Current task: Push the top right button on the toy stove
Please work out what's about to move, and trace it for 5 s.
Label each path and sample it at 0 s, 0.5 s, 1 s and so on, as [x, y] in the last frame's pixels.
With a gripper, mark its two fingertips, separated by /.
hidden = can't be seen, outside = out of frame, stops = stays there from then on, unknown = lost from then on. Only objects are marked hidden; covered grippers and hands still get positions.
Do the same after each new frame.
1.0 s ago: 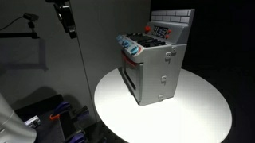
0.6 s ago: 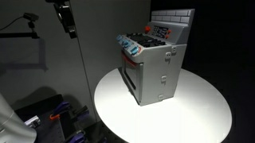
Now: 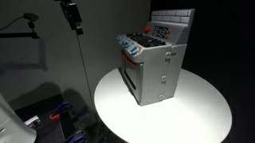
gripper: [80, 35]/[75, 31] [93, 27]/[88, 23] [113, 23]/[107, 21] [130, 25]/[124, 23] [133, 25]/[128, 23] [136, 22]/[130, 20] [144, 19]/[139, 16] [155, 22]/[151, 19] [161, 28]/[157, 26] [165, 31]/[161, 28] [170, 32]/[165, 29]

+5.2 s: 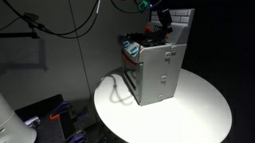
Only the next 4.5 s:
gripper: [170, 32]/[166, 30] [171, 33]/[167, 31] [172, 33]/[168, 31] [172, 33]/[168, 31] [172, 33]/[168, 31] [162, 33]/[159, 31] [149, 26]/[146, 25] [139, 19]/[134, 20] [127, 16]/[121, 16] [118, 15]/[113, 16]

